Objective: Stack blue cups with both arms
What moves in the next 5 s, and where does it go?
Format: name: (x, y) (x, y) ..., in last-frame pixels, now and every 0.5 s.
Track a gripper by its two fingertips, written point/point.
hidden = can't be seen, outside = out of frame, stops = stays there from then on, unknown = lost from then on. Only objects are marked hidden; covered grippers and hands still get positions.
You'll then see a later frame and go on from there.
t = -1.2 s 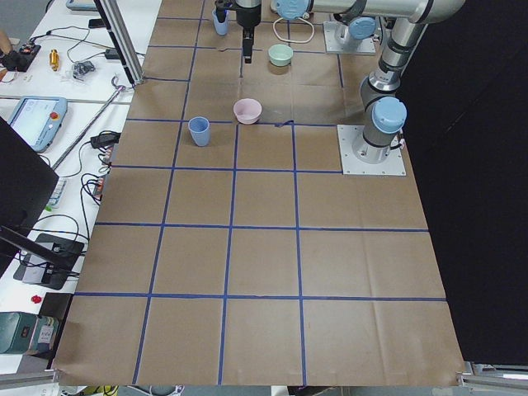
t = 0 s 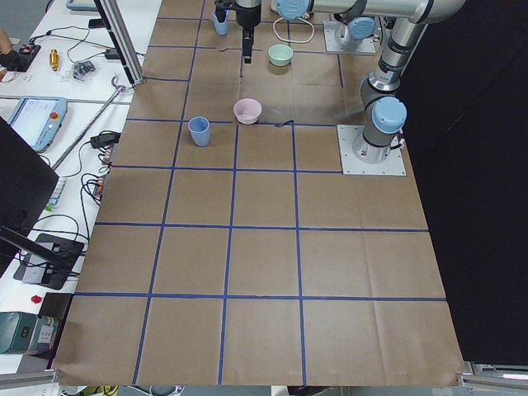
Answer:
blue cup: (200, 132) (200, 132) (200, 132) (200, 132) (200, 132) (200, 132) (200, 132) (199, 129) (199, 121) (202, 105) (212, 76)
blue cup: (220, 22) (220, 22) (220, 22) (220, 22) (220, 21) (220, 15) (220, 9) (220, 5) hidden hidden hidden
right gripper: (248, 64)/(248, 59) (248, 64)/(248, 59) (247, 64)/(247, 59) (240, 67)/(240, 63) (228, 77)/(228, 72) (217, 96)/(217, 91) (206, 116)/(206, 111) (199, 125)/(199, 121) (198, 115)/(198, 112) (201, 98)/(201, 95) (213, 68)/(213, 65)

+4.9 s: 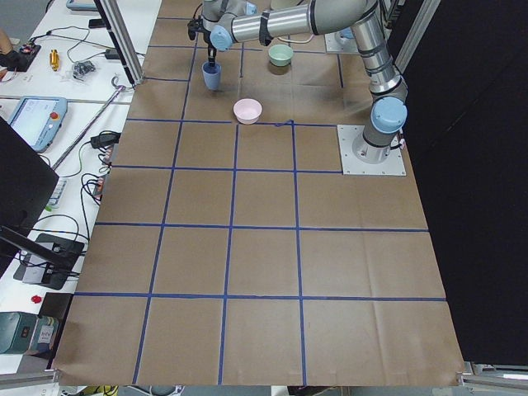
blue cup: hidden hidden hidden hidden hidden (219, 35) (216, 46) (215, 55) (215, 60) stops
right gripper: (212, 68)/(212, 66) (216, 64)/(216, 61) (220, 60)/(221, 56) (233, 60)/(234, 56) (248, 62)/(248, 58) (261, 63)/(261, 59) stops
left gripper: outside outside outside outside outside (222, 26)/(222, 24) (219, 37)/(219, 35) (217, 47)/(217, 44) (217, 47)/(218, 44) (216, 34)/(217, 31) (215, 24)/(216, 20)

